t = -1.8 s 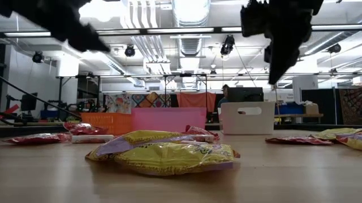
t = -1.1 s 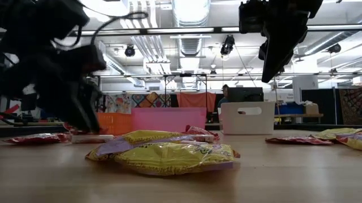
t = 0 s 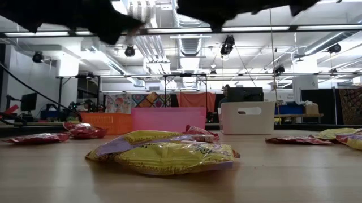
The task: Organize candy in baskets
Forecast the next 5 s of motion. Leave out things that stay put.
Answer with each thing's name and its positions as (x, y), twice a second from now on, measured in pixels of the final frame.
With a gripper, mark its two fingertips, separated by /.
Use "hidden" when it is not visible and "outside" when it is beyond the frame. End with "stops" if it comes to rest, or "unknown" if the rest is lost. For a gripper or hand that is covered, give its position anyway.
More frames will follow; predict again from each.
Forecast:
red and white candy bar: (132, 30) (140, 17) (151, 21) (154, 24) (158, 26) (201, 61) (242, 97) hidden hidden hidden hidden
robot's left gripper: (143, 20)/(143, 19) (149, 8)/(148, 7) (158, 9)/(158, 8) (160, 17)/(161, 14) (160, 21)/(161, 15) (145, 44)/(148, 40) (138, 47)/(141, 43) (126, 68)/(130, 65) (74, 97)/(78, 94) (74, 116)/(78, 119) (72, 128)/(73, 130)
robot's right gripper: (174, 3)/(174, 10) outside/(156, 3) outside/(152, 2) (151, 4)/(152, 5) (156, 6)/(157, 7) (195, 49)/(197, 49) (235, 100)/(239, 99) (225, 90)/(234, 90) (212, 68)/(220, 71) stops

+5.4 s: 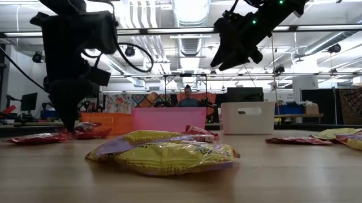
red candy bag: (79, 129) (79, 129) (79, 129) (79, 130) (79, 130) (88, 105) (98, 101) (107, 104) (112, 121) hidden hidden
robot's left gripper: (69, 127)/(69, 127) (77, 95)/(77, 95) (77, 110)/(75, 110) (78, 126)/(77, 129) (78, 130)/(77, 130) (87, 100)/(87, 100) (101, 79)/(101, 79) (116, 95)/(116, 95) (112, 103)/(113, 104) (124, 80)/(126, 79) (135, 49)/(134, 46)
robot's right gripper: (212, 66)/(219, 70) (212, 67)/(219, 70) (212, 67)/(219, 70) (212, 67)/(219, 70) (212, 67)/(219, 70) (212, 67)/(219, 70) (213, 70)/(221, 73) (213, 70)/(220, 73) (213, 70)/(220, 73) (208, 60)/(214, 69) (227, 59)/(233, 75)

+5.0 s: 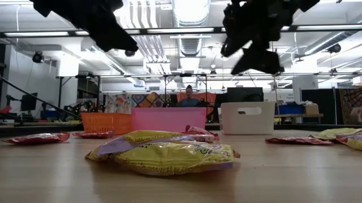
yellow candy bag: (336, 134) (336, 134) (336, 134) (335, 134) (331, 134) (328, 134) (325, 135) (322, 135) (319, 135) (319, 135) (315, 135)
flat red candy bag: (299, 140) (299, 140) (299, 140) (297, 141) (293, 141) (288, 141) (288, 141) (287, 141) stops
robot's left gripper: (135, 49)/(134, 46) (136, 50)/(135, 47) (136, 52)/(135, 49) (141, 56)/(140, 54) (141, 55)/(140, 53) (146, 58)/(145, 56) (162, 46)/(159, 42) (168, 27)/(164, 22) (170, 37)/(168, 32) stops
robot's right gripper: (227, 59)/(233, 75) (290, 68)/(297, 77) (333, 95)/(344, 96) (343, 125)/(343, 122) (339, 146)/(333, 139) (319, 141)/(319, 141) (263, 78)/(263, 78) (234, 52)/(234, 52) (290, 94)/(291, 95) (317, 106)/(326, 107) (311, 135)/(324, 133)

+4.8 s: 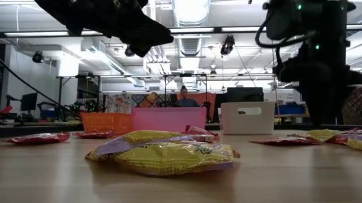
yellow candy bag: (319, 135) (310, 134) (295, 134) (261, 88) (212, 45) (190, 45) (181, 43) (175, 53) (167, 80) (162, 107) hidden
flat red candy bag: (286, 141) (281, 141) stops
robot's left gripper: (170, 38)/(168, 34) (170, 38)/(168, 34) (170, 38)/(168, 33) (173, 30)/(171, 24) (175, 33)/(174, 24) (177, 43)/(178, 31) (181, 53)/(182, 49) (176, 58)/(176, 58) (161, 87)/(161, 87) (159, 109)/(160, 110) (154, 108)/(156, 111)
robot's right gripper: (318, 127)/(330, 125) (301, 143)/(313, 143) (295, 141)/(295, 141) (255, 87)/(256, 88) (207, 43)/(208, 43) (186, 44)/(186, 44) (183, 40)/(183, 40) (188, 37)/(188, 37) (209, 46)/(210, 46) (211, 55)/(212, 55) (214, 58)/(215, 58)

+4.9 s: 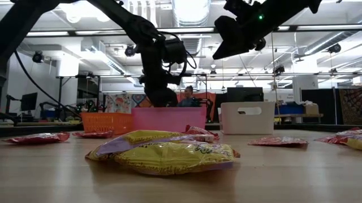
robot's left gripper: (157, 109)/(159, 112) (154, 86)/(156, 88) (155, 52)/(155, 48) (141, 48)/(140, 42) (142, 50)/(141, 45) (143, 49)/(142, 44) (143, 49)/(141, 44) (143, 49)/(142, 44) stops
robot's right gripper: (214, 58)/(214, 58) (218, 59)/(219, 59) (218, 45)/(219, 46) (283, 79)/(284, 79) (341, 112)/(342, 112) (333, 116)/(334, 116) (334, 116)/(334, 116) (304, 111)/(305, 111) (323, 111)/(324, 112) (329, 115)/(329, 116) (331, 123)/(337, 122)

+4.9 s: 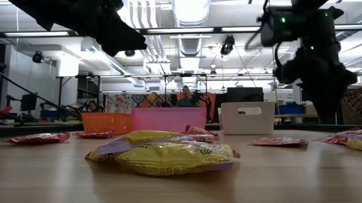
red and white candy bar: (347, 133) (347, 133) (337, 126) (265, 66) (239, 84) (239, 97) (241, 107) hidden hidden hidden hidden
robot's left gripper: (145, 46)/(144, 41) (145, 46)/(144, 41) (145, 46)/(144, 41) (147, 42)/(146, 36) (147, 41)/(146, 35) (147, 41)/(146, 35) (147, 41)/(146, 36) (146, 43)/(145, 37) (146, 43)/(145, 37) (146, 44)/(146, 39) (139, 58)/(140, 51)
robot's right gripper: (326, 120)/(332, 119) (342, 145)/(349, 143) (330, 129)/(330, 129) (253, 54)/(253, 54) (229, 71)/(229, 71) (231, 105)/(231, 105) (228, 106)/(230, 105) (236, 116)/(237, 116) (237, 122)/(238, 122) (237, 117)/(238, 117) (227, 84)/(228, 84)

